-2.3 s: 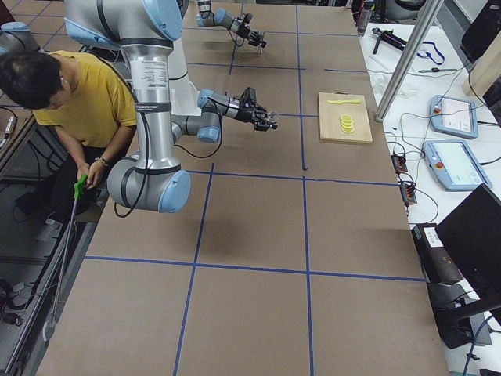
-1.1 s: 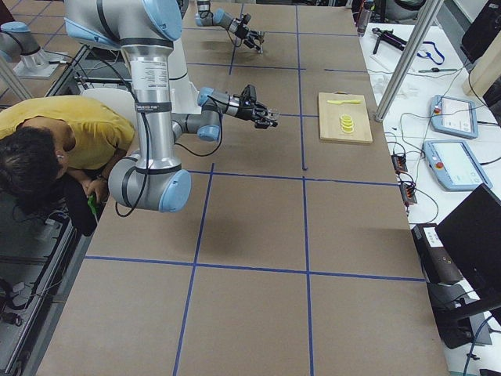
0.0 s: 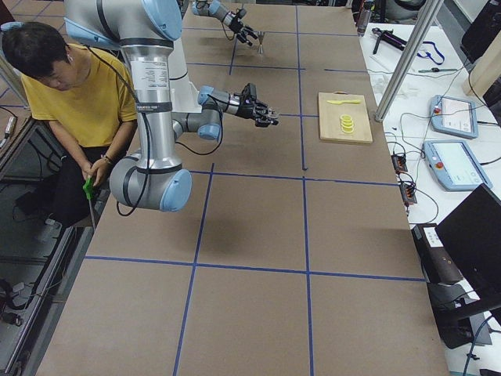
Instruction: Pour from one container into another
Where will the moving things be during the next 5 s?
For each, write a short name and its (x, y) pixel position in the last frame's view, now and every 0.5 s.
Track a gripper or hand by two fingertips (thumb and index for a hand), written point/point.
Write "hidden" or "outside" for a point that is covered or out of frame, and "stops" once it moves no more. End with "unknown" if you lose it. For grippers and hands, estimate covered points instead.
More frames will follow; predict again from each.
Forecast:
small clear glass cup: (273, 114) (273, 116) (273, 118) (273, 125) (272, 139) (270, 152) (266, 158) (262, 164) (260, 164) stops
hand on the left: (91, 174)/(85, 181) (88, 167)/(83, 175) (86, 160)/(81, 168) stops
hand on the right: (90, 174)/(94, 186) (84, 168)/(89, 179) (78, 162)/(84, 172) stops
robot's left gripper: (256, 41)/(252, 47) (256, 34)/(252, 40) (257, 26)/(253, 31) (260, 22)/(257, 28) (275, 16)/(272, 24) (280, 14)/(276, 20) stops
robot's right gripper: (276, 116)/(278, 124) (276, 116)/(278, 124) (276, 118)/(278, 125) (276, 124)/(278, 132) (276, 138)/(277, 145) (274, 152)/(275, 159) (270, 160)/(271, 168) (265, 163)/(267, 171) stops

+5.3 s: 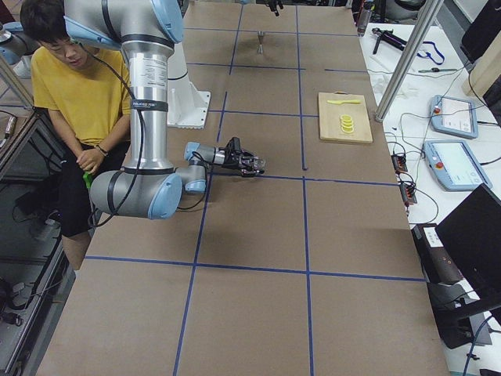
hand on the left: (85, 160)/(81, 167) (91, 163)/(83, 170) (96, 165)/(85, 172) (96, 165)/(84, 171) (94, 163)/(84, 170) (92, 160)/(83, 168) outside outside outside outside outside
hand on the right: (77, 161)/(83, 171) (69, 118)/(69, 125) (66, 82)/(61, 85) (71, 71)/(68, 73) (83, 113)/(80, 117) (94, 155)/(92, 161) (95, 162)/(95, 171) (94, 163)/(96, 175) outside outside (102, 162)/(102, 172)
robot's left gripper: (281, 12)/(277, 19) (281, 12)/(277, 19) (281, 12)/(277, 19) (281, 12)/(277, 18) (281, 12)/(276, 18) (280, 12)/(276, 18) (278, 12)/(274, 19) (277, 14)/(273, 20) (280, 12)/(276, 19) (281, 6)/(279, 12) (280, 3)/(278, 8)
robot's right gripper: (263, 163)/(264, 172) (261, 161)/(263, 173) (260, 161)/(262, 174) (256, 159)/(258, 175) (245, 159)/(248, 174) (236, 174)/(240, 191) (236, 202)/(241, 222) (265, 214)/(270, 235) (305, 211)/(313, 232) (288, 217)/(298, 239) (287, 221)/(297, 244)

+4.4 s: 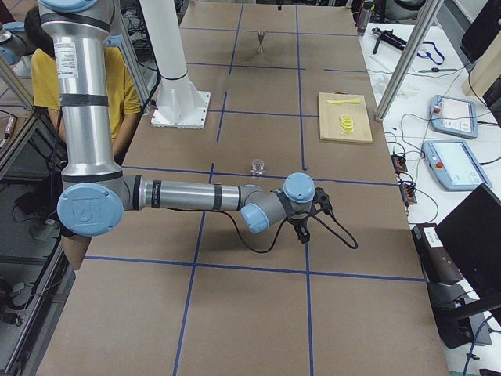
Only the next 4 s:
hand on the right: outside (102, 162)/(102, 172) (98, 163)/(99, 173) (94, 164)/(97, 174) stops
robot's left gripper: (282, 7)/(279, 13) (281, 3)/(279, 8) (279, 1)/(276, 6) outside/(274, 3) outside outside outside stops
robot's right gripper: (290, 216)/(301, 238) (287, 221)/(296, 244) (282, 221)/(294, 245) (272, 233)/(284, 258) (265, 239)/(277, 264) (265, 238)/(277, 263) (269, 235)/(281, 260) (272, 229)/(286, 253) (272, 229)/(285, 253)

